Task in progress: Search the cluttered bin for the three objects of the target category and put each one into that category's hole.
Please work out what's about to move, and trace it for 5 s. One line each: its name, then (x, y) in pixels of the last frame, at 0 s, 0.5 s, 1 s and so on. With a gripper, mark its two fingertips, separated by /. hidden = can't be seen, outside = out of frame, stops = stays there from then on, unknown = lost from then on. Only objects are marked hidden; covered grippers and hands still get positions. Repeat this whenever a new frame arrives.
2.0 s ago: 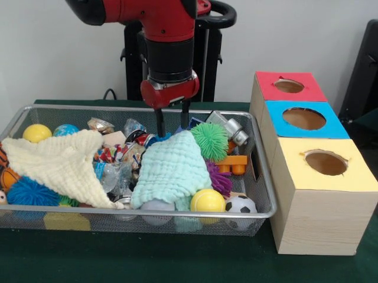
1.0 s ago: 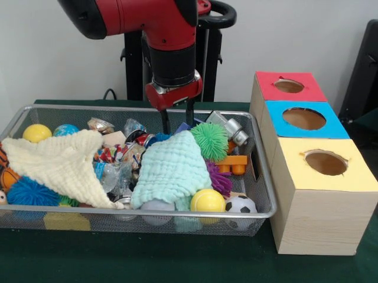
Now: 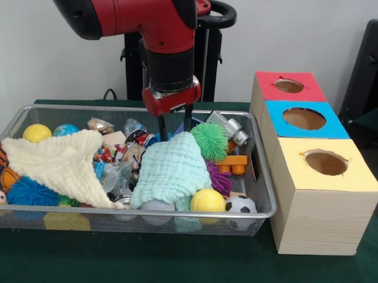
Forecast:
mint green cloth: (172, 175) (172, 176) (173, 176) (174, 177) (175, 179) (177, 185) (177, 189) (175, 188) stops
gripper: (185, 133)/(168, 141) (186, 137)/(170, 145) (186, 137)/(170, 145) (194, 140)/(177, 148) (200, 148)/(183, 156) (203, 162)/(186, 171) (202, 174)/(184, 184) (195, 172)/(177, 181) (192, 167)/(174, 177) stops

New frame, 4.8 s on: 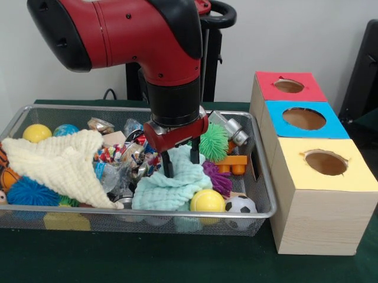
mint green cloth: (174, 185) (174, 185) (173, 186) (169, 188) (163, 190) (156, 191) (148, 192) (144, 193) (143, 193) (140, 194) (135, 194)
cream cloth: (62, 165) (62, 165) (62, 165) (62, 165) (62, 165) (56, 167) (47, 168) (41, 168) (40, 168) (38, 168) (35, 167)
gripper: (192, 167)/(174, 177) (193, 168)/(175, 178) (190, 169)/(172, 178) (180, 176)/(161, 184) (148, 183)/(129, 190) (116, 184)/(95, 189) (90, 187)/(67, 190) (85, 187)/(63, 191) (85, 190)/(62, 194) (82, 192)/(60, 195) (72, 191)/(51, 194)

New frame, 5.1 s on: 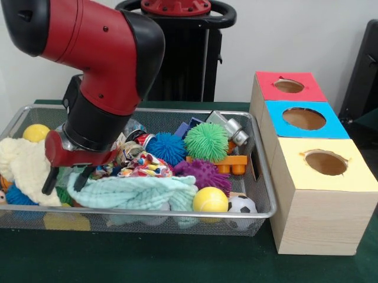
gripper: (71, 191)/(49, 194) (66, 199)/(44, 202) (72, 195)/(48, 197) (94, 191)/(73, 194) (100, 183)/(78, 185) (95, 178)/(72, 179) (79, 183)/(54, 184) (67, 196)/(41, 198) (68, 207)/(44, 210) (55, 203)/(32, 206) (50, 202)/(26, 205)

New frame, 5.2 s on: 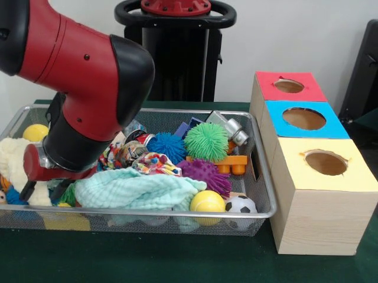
mint green cloth: (139, 192) (139, 192) (139, 192) (139, 192) (139, 192) (140, 192) (141, 192) (142, 192) (144, 190) (146, 188) (152, 184)
cream cloth: (31, 167) (31, 160) (31, 158) (31, 158) (38, 160) (43, 162) (46, 161) (49, 157) (55, 151) (63, 145) (83, 145)
gripper: (48, 198)/(25, 201) (45, 178)/(25, 181) (36, 172)/(36, 172) (39, 175)/(39, 175) (55, 180)/(55, 180) (67, 179)/(67, 179) (76, 181)/(76, 181) (91, 172)/(91, 172) (100, 155)/(100, 155) (111, 143)/(111, 143) (138, 132)/(138, 132)

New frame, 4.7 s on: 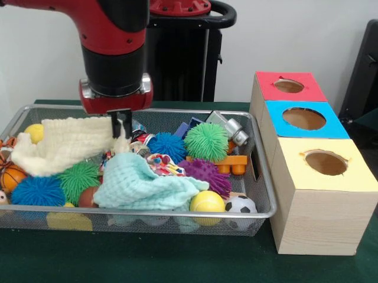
mint green cloth: (147, 187) (155, 182) (161, 179) stops
cream cloth: (71, 144) (92, 146) (109, 153) (108, 158) (106, 162) (105, 164) (102, 167) (99, 168) stops
gripper: (121, 138)/(121, 138) (156, 127)/(156, 127) (172, 120)/(172, 120) (169, 122)/(169, 122) (167, 126)/(160, 126) (177, 128)/(154, 130) (156, 122)/(134, 122) (127, 115)/(104, 114) (93, 127)/(70, 124) (60, 144)/(36, 140) (49, 155)/(25, 152)

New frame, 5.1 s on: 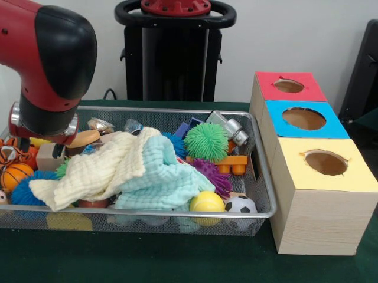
gripper: (45, 155)/(21, 152) (33, 153)/(9, 149) (27, 150)/(3, 147) (22, 151)/outside (26, 156)/(3, 152) (22, 160)/outside (11, 155)/outside (10, 154)/outside (10, 154)/outside outside outside

